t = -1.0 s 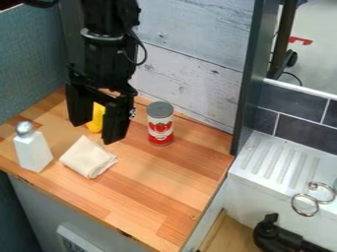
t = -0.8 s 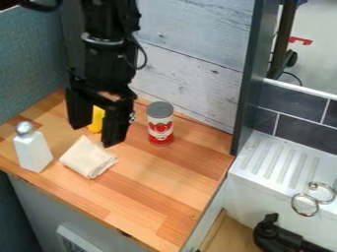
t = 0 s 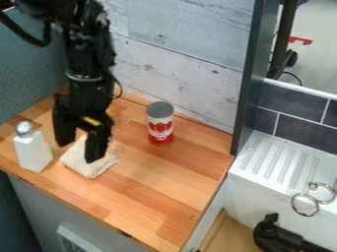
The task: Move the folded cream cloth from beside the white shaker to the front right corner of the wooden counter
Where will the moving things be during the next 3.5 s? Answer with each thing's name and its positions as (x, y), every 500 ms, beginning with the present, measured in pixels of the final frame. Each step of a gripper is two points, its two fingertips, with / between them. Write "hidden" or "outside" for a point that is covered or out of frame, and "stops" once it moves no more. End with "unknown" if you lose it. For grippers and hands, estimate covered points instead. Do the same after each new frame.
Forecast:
folded cream cloth: (88, 157) (92, 154) (99, 145) (132, 162) (181, 194) (188, 202) stops
black robot gripper: (66, 143)/(94, 159) (76, 162)/(98, 176) (85, 157)/(106, 168) (125, 178)/(149, 187) (173, 214)/(201, 227) (168, 205)/(198, 220) (137, 188)/(167, 203) (102, 147)/(138, 167)

